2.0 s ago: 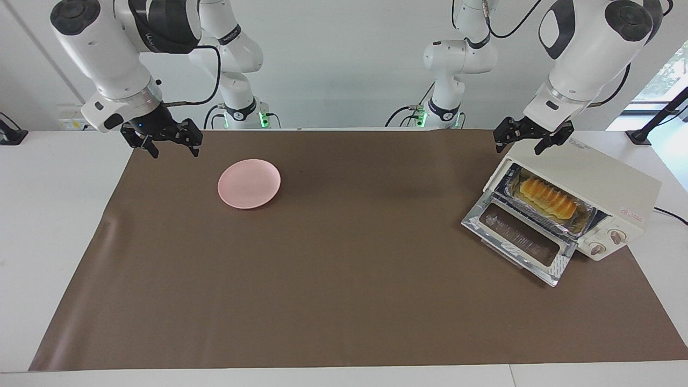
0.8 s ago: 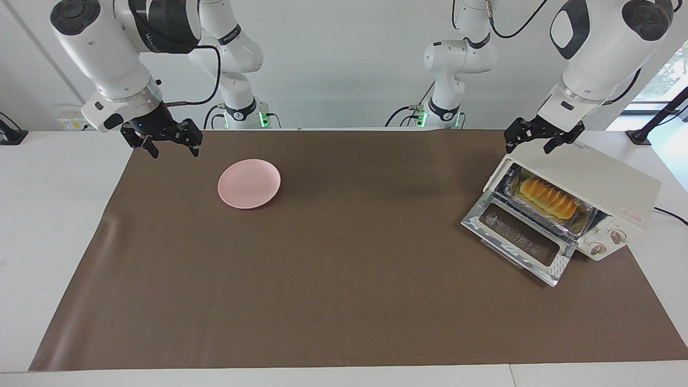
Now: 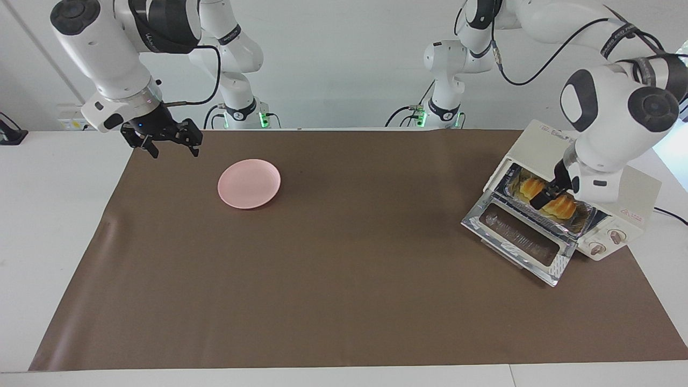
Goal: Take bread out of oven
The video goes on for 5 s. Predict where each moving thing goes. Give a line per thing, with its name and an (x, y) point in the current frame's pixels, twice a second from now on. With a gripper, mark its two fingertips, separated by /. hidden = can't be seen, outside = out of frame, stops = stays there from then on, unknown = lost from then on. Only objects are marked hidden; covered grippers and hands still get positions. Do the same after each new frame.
foil tray: (547, 201) (547, 201) (547, 201) (547, 201) (546, 202) (499, 214) (437, 214) (409, 208) (390, 203) (369, 203) (355, 205)
ridged golden bread: (548, 198) (548, 198) (548, 198) (548, 198) (547, 199) (500, 213) (439, 212) (410, 208) (391, 206) (373, 206) (362, 207)
robot's left gripper: (537, 225)/(558, 201) (531, 234)/(547, 208) (520, 230)/(535, 206) (519, 226)/(530, 209) (524, 216)/(524, 215) (481, 223)/(482, 223) (406, 210)/(406, 210) (379, 206)/(380, 206) (362, 201)/(362, 201) (344, 199)/(345, 199) (336, 202)/(336, 202)

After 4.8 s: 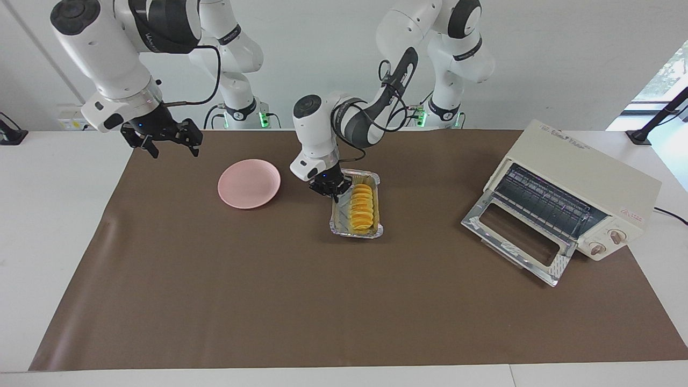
robot's left gripper: (336, 201)/(336, 201) (330, 204)/(342, 203) (351, 212)/(383, 205) (470, 194)/(508, 190) (514, 160)/(551, 159) (511, 143)/(546, 142) (505, 141)/(540, 141) stops
robot's right gripper: (157, 155)/(194, 154) (157, 155)/(194, 154) (157, 155)/(194, 154) (157, 155)/(194, 154) (157, 155)/(194, 154) (159, 158)/(197, 156) (237, 183)/(270, 180) (294, 204)/(324, 204) (316, 210)/(344, 209) (325, 213)/(336, 213) (328, 216)/(329, 216)

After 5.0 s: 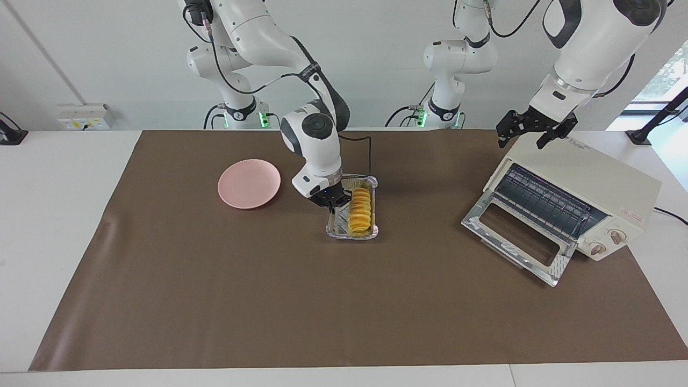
foil tray: (353, 207) (301, 225) (232, 235) stops
ridged golden bread: (360, 210) (309, 228) (243, 238) (245, 238) (246, 239) (246, 239) (246, 239) (246, 239) (245, 239) (239, 228) (231, 207)
robot's right gripper: (330, 215)/(330, 215) (281, 228)/(282, 228) (210, 238)/(211, 238) (213, 239)/(213, 239) (191, 238)/(209, 237) (203, 235)/(235, 232) (215, 235)/(245, 233) (227, 233)/(254, 231) (235, 233)/(249, 232) (242, 230)/(245, 230) (226, 191)/(228, 191)

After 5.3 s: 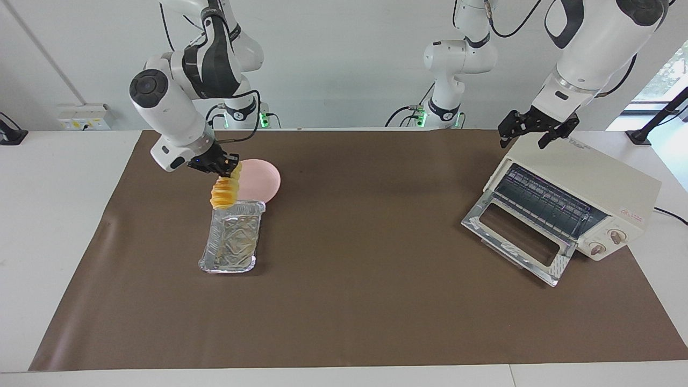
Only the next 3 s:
ridged golden bread: (226, 186) (237, 160) (250, 175) (254, 181) stops
robot's right gripper: (228, 165)/(230, 165) (238, 150)/(240, 150) (251, 167)/(253, 167) (251, 175)/(258, 174) (222, 168)/(250, 167) (164, 137)/(201, 136) (140, 134)/(179, 134)

